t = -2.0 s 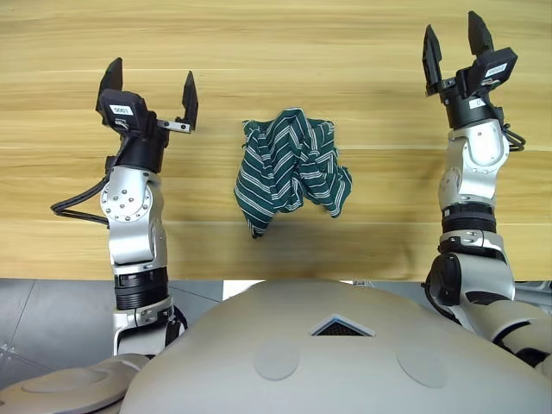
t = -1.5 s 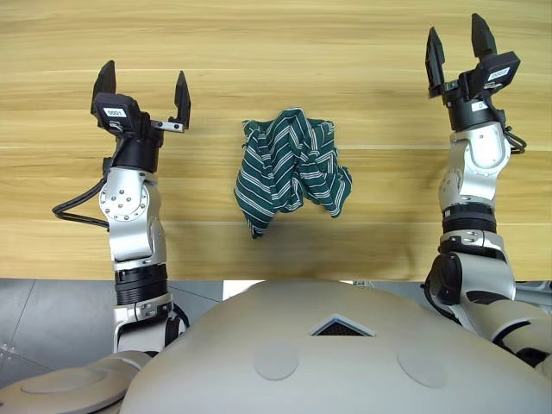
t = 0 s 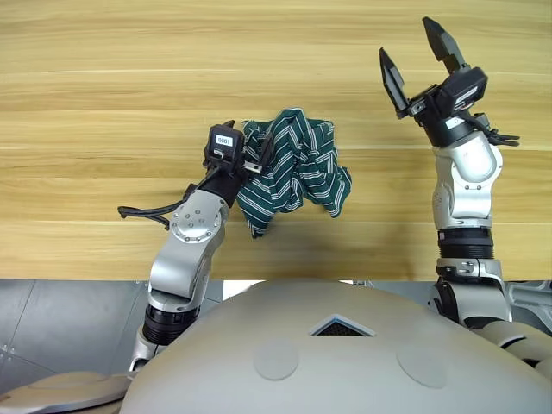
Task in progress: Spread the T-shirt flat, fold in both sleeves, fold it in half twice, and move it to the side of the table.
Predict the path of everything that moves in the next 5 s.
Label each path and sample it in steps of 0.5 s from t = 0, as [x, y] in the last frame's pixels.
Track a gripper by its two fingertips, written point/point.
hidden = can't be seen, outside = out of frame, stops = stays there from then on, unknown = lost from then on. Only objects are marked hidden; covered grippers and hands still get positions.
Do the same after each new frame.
green striped T-shirt: [291, 166] [291, 166] [287, 164] [289, 164] [288, 165] [288, 160] [298, 99] [294, 40] [292, 18] [294, 52] [296, 86]
left gripper: [233, 121]/[273, 132] [246, 133]/[256, 136] [237, 122]/[244, 124] [248, 126]/[255, 129] [251, 131]/[258, 135] [235, 121]/[242, 123] [147, 40]/[159, 42] outside outside outside outside
right gripper: [381, 47]/[424, 17] [364, 60]/[405, 28] [323, 146]/[344, 113] [304, 154]/[327, 136] [313, 153]/[323, 145] [335, 138]/[339, 132] [452, 67]/[460, 58] outside outside outside outside

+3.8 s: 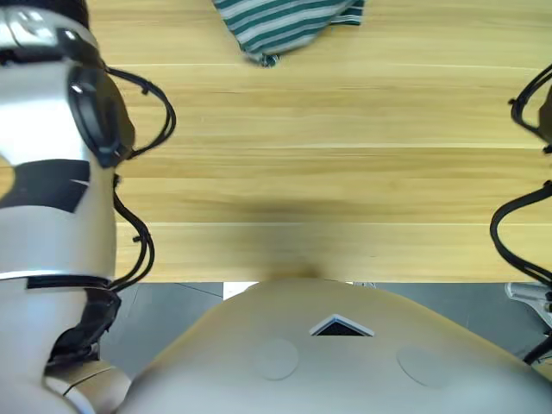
green striped T-shirt: [292, 4] [293, 38] [295, 72] [297, 106] [295, 111] [294, 110] [295, 109] [294, 116] [293, 125] stops
left gripper: outside outside outside [236, 184]/[241, 187] [218, 175]/[225, 189] [124, 108]/[156, 142] [251, 18]/[274, 48] [255, 56]/[273, 77] [267, 36]/[285, 58] [230, 45]/[257, 63] [152, 137]/[180, 139]
right gripper: outside outside outside [396, 167]/[398, 161] [411, 172]/[416, 157] [430, 135]/[445, 104] [341, 129]/[348, 99] [338, 185]/[339, 153] [337, 194]/[337, 160] [314, 144]/[319, 111] [295, 116]/[305, 89]

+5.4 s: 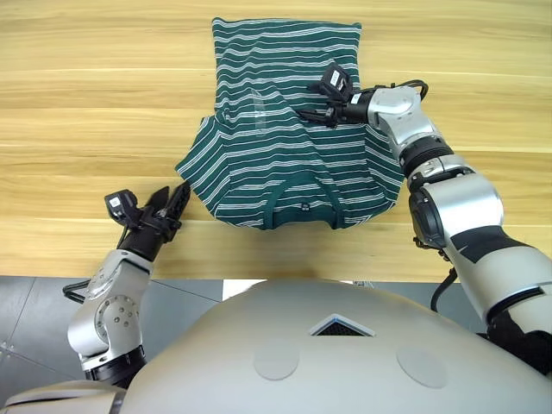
left gripper: [168, 185]/[189, 181] [177, 168]/[195, 164] [183, 167]/[191, 166] [195, 151]/[201, 152] [239, 158]/[245, 160] [279, 156]/[292, 167] [284, 154]/[304, 171] [272, 158]/[294, 177] [260, 162]/[284, 183] [260, 165]/[285, 185] [262, 167]/[287, 186]
right gripper: [295, 111]/[306, 87] [296, 116]/[308, 91] [297, 118]/[308, 93] [297, 117]/[310, 92] [300, 119]/[311, 93] [302, 101]/[314, 73] [322, 104]/[337, 81] [354, 129]/[372, 117] [387, 154]/[408, 154] [391, 155]/[400, 154] [377, 148]/[383, 145]

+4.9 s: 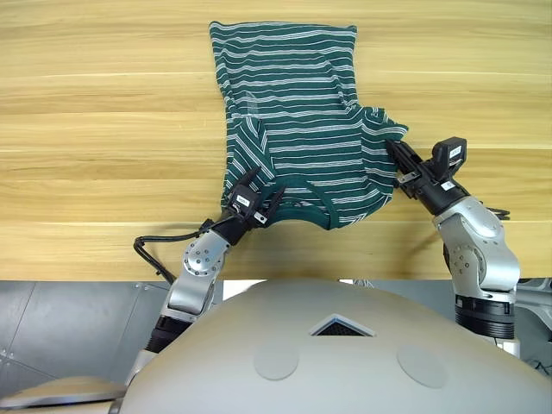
left gripper: [260, 166]/[285, 186] [269, 167]/[293, 187] [263, 175]/[285, 198] [138, 134]/[172, 175] [184, 144]/[200, 185] [221, 153]/[222, 192] [224, 155]/[223, 193] [232, 160]/[230, 198] [250, 167]/[244, 199] [256, 190]/[252, 203] [252, 164]/[250, 173]
right gripper: [386, 141]/[392, 139] [342, 176]/[346, 169] [322, 177]/[336, 155] [431, 148]/[460, 95] [395, 177]/[406, 128] [367, 198]/[364, 153] [376, 186]/[373, 143] [364, 186]/[357, 144] [352, 191]/[343, 163] [347, 196]/[343, 187] [357, 167]/[355, 160]

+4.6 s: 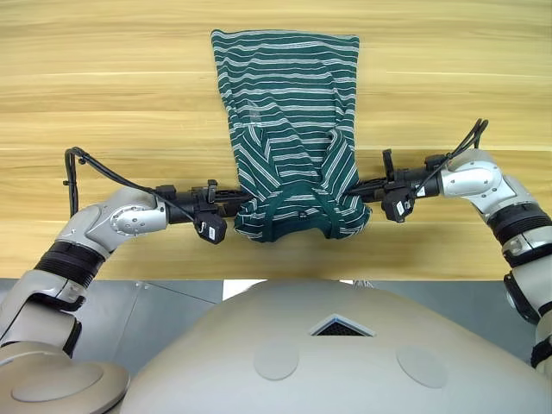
green striped T-shirt: [292, 134] [298, 126] [303, 119] [308, 111] [305, 109] [303, 107] [305, 106] [298, 105] [281, 122] [330, 132] [329, 132]
left gripper: [256, 196]/[254, 204] [250, 156]/[249, 165] [245, 116]/[244, 125] [239, 77]/[239, 85] [235, 67]/[243, 79] [208, 26]/[233, 30] [115, 9]/[167, 10] [112, 7]/[176, 14] [109, 6]/[177, 12] [106, 12]/[176, 17] [177, 74]/[210, 100]
right gripper: [347, 198]/[344, 191] [360, 159]/[357, 152] [373, 120]/[371, 113] [386, 82]/[384, 73] [383, 78]/[387, 62] [378, 53]/[406, 35] [318, 93]/[350, 53] [268, 117]/[303, 88] [267, 144]/[294, 106] [388, 151]/[395, 100] [383, 168]/[384, 115]

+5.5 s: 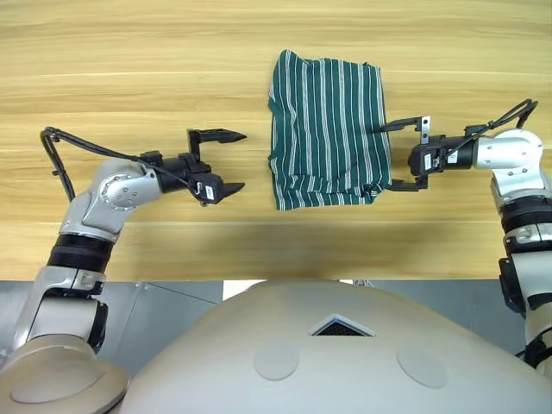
green striped T-shirt: [328, 133] [328, 133] [328, 133] [328, 135] [323, 163] [320, 168] [320, 147] [321, 142] stops
left gripper: [248, 136]/[245, 184] [262, 150]/[260, 186] [277, 164]/[274, 188] [286, 176]/[283, 187] [268, 198]/[266, 210] [260, 172]/[259, 185] [269, 112]/[269, 123] [259, 85]/[264, 102] [217, 60]/[241, 77] [139, 27]/[194, 48] [141, 26]/[203, 49]
right gripper: [379, 185]/[373, 131] [378, 184]/[374, 146] [377, 183]/[375, 160] [378, 181]/[376, 172] [384, 207]/[382, 196] [388, 203]/[387, 190] [379, 148]/[381, 135] [379, 121]/[387, 103] [388, 91]/[404, 77] [367, 144]/[368, 103] [298, 159]/[295, 129]

